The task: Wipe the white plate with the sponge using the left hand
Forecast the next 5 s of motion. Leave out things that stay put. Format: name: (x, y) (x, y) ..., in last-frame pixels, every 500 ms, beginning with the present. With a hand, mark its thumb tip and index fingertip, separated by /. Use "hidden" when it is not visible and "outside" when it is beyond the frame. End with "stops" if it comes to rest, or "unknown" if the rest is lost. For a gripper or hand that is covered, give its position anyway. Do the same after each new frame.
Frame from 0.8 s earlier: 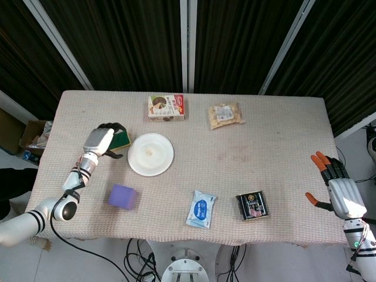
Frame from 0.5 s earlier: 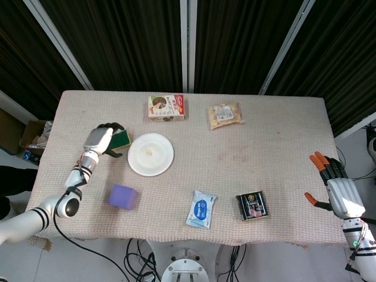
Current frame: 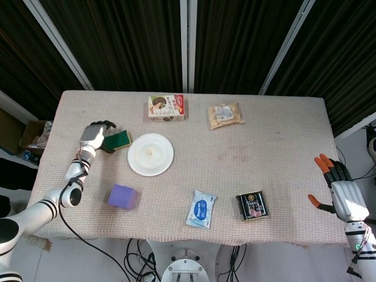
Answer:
green and yellow sponge: (117, 140) (117, 140) (117, 141) (117, 142) (132, 139) (145, 150) (143, 150) (142, 149) (137, 149) (131, 147) (125, 145)
white plate: (150, 155) (150, 155) (150, 155) (150, 155) (150, 155) (150, 155) (150, 155) (150, 155) (145, 154) (140, 152) (135, 151)
left robot hand: (114, 151)/(116, 127) (117, 150)/(118, 129) (115, 149)/(116, 136) (116, 149)/(115, 139) (126, 146)/(131, 136) (141, 154)/(147, 145) (139, 155)/(145, 146) (139, 154)/(144, 145) (134, 154)/(140, 145) (127, 152)/(134, 143) (122, 150)/(128, 142)

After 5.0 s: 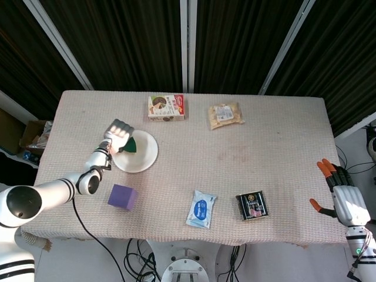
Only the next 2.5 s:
green and yellow sponge: (125, 145) (133, 146) (132, 150) (132, 144) (128, 138) (122, 139)
white plate: (135, 151) (144, 155) (147, 156) (154, 158) (158, 159) (158, 159)
left robot hand: (122, 150)/(128, 142) (129, 151)/(135, 143) (129, 155)/(135, 147) (128, 150)/(134, 140) (126, 143)/(130, 125) (94, 141)/(93, 114)

